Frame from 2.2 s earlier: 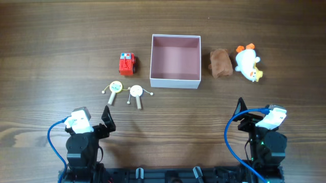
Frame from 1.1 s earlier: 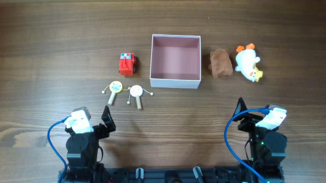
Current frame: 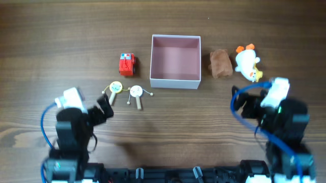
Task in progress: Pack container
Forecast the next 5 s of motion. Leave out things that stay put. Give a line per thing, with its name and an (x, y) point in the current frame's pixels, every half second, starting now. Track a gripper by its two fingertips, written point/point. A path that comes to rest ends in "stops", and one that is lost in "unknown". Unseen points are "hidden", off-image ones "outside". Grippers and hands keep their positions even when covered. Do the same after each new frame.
brown plush animal: (221, 63) (221, 63) (221, 63) (222, 63) (204, 54) (174, 41) (162, 54) stops
white plush duck: (249, 63) (249, 63) (249, 63) (249, 63) (249, 63) (249, 63) (249, 63) (249, 63) (249, 63) (247, 63) (241, 51)
robot's left gripper: (81, 104)/(105, 95) (68, 73)/(93, 60) (70, 77)/(94, 65) stops
robot's right gripper: (235, 87)/(260, 90) (230, 48)/(255, 53) (212, 57)/(234, 60) (220, 63)/(228, 64) (222, 50)/(225, 50) (175, 46)/(178, 47) (153, 54)/(166, 58) (181, 35)/(209, 38) (244, 48)/(270, 53) (235, 63)/(252, 66) (241, 63)/(244, 64)

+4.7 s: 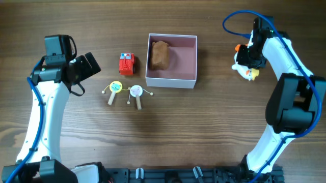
white plush duck: (246, 63) (237, 44) (203, 49) (181, 53) stops
robot's left gripper: (70, 77)/(94, 65) (70, 77)/(94, 65) (70, 77)/(94, 65) (70, 77)/(94, 65) (70, 77)/(94, 65) (77, 78)/(100, 65) (95, 74)/(119, 67) (89, 70)/(116, 64) (98, 63)/(123, 61) (110, 59)/(133, 60) (116, 68)/(138, 69)
robot's right gripper: (241, 63)/(247, 65) (233, 45)/(236, 46) (186, 44)/(188, 45) (173, 55)/(189, 56) (188, 51)/(210, 50) (224, 62)/(258, 64) (217, 55)/(248, 59) (230, 52)/(257, 61) (248, 50)/(272, 64) stops

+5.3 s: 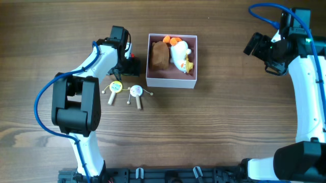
red toy truck: (127, 64) (127, 63) hidden hidden hidden (176, 69) (177, 71) stops
robot's left gripper: (118, 72)/(138, 73) (122, 70)/(134, 71) (118, 50)/(133, 52) (169, 46)/(177, 60) (171, 57)/(176, 71) (174, 61)/(178, 74) (174, 56)/(181, 80) (167, 47)/(180, 69) (114, 65)/(134, 66) (105, 101)/(122, 97) (108, 99)/(119, 98)

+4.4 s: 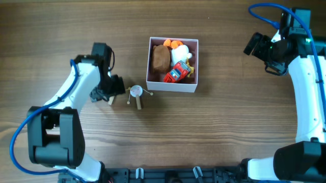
yellow rattle drum: (115, 91) (114, 91) (114, 92) (125, 59) (159, 63) (165, 70) (164, 74) stops
robot's left gripper: (103, 98)/(122, 93) (107, 99)/(120, 98) (113, 98)/(114, 98) (122, 70)/(123, 70) (161, 62)/(162, 63) (152, 65)/(172, 79) (114, 75)/(139, 79) (125, 101)/(138, 98) (133, 106)/(146, 103) (137, 101)/(144, 98) (137, 100)/(138, 100)

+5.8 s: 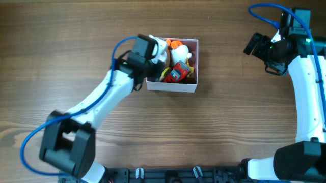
robot's left gripper: (158, 64)/(158, 64) (158, 67)/(171, 75) (101, 54)/(130, 55) (49, 80)/(76, 64) stops
robot's right gripper: (248, 48)/(271, 62) (248, 48)/(271, 62) (248, 48)/(271, 62) (248, 48)/(271, 62) (248, 48)/(271, 62) (248, 44)/(274, 56) (260, 55)/(295, 59) (243, 93)/(272, 95) (240, 100)/(268, 102) (237, 103)/(265, 105) (237, 103)/(265, 105)

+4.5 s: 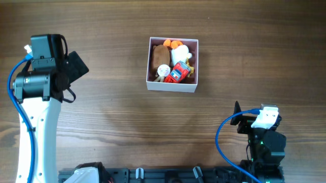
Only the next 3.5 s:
robot's left gripper: (50, 81)/(76, 64) (50, 81)/(76, 64) (50, 81)/(76, 64) (72, 96)/(99, 88) (87, 109)/(113, 109) (97, 111)/(122, 114) stops

